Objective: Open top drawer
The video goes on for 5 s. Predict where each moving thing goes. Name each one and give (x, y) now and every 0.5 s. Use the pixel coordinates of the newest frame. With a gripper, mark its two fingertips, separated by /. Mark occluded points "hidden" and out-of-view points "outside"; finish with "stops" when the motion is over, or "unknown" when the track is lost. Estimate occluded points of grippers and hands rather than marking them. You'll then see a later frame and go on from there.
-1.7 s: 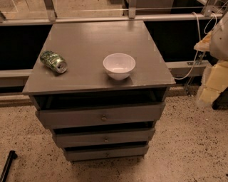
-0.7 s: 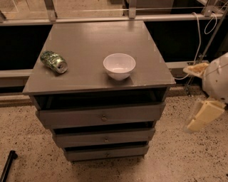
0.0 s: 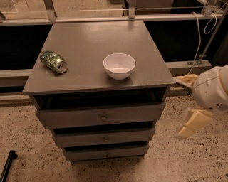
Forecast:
robot gripper: (173, 79)/(177, 138) (164, 86)/(170, 145) (151, 92)/(160, 149) (142, 99)/(151, 153) (138, 104)/(145, 155) (135, 104)/(141, 152) (134, 99)/(138, 142) (132, 94)/(137, 132) (130, 94)/(134, 128) (128, 97)/(131, 124) (126, 101)/(130, 127)

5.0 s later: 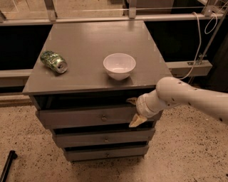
gray wooden top drawer: (101, 107) (101, 109) (101, 110) (101, 111) (101, 111) (101, 111) (101, 111) (101, 112) (101, 115) stops
robot gripper: (126, 101)/(130, 127) (128, 105)/(132, 135) (131, 113)/(136, 144) (133, 117)/(139, 149) (128, 108)/(135, 141) (121, 101)/(129, 132) (118, 103)/(126, 131) (118, 107)/(126, 135) (120, 113)/(130, 146) (120, 114)/(131, 146) (120, 116)/(137, 153)

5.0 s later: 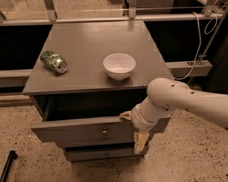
gray wooden top drawer: (101, 117) (101, 117) (101, 117) (101, 117) (101, 117) (101, 118) (102, 124) (102, 130) stops
robot gripper: (120, 116)/(137, 153) (121, 112)/(137, 152) (121, 108)/(137, 150) (120, 110)/(133, 147) (120, 114)/(127, 138) (121, 117)/(129, 141) (122, 127)/(132, 147) (121, 132)/(132, 149) (116, 123)/(128, 140) (111, 121)/(116, 129) (110, 125)/(112, 129)

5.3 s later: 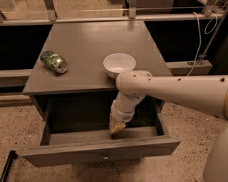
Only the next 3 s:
gray wooden top drawer: (102, 131) (102, 132) (102, 135) (102, 137) stops
robot gripper: (110, 129)/(112, 133) (111, 137)/(113, 141) (112, 142)/(115, 146) (111, 144)/(114, 148) (116, 141)/(119, 146) (124, 136)/(126, 141) (131, 130)/(133, 136)

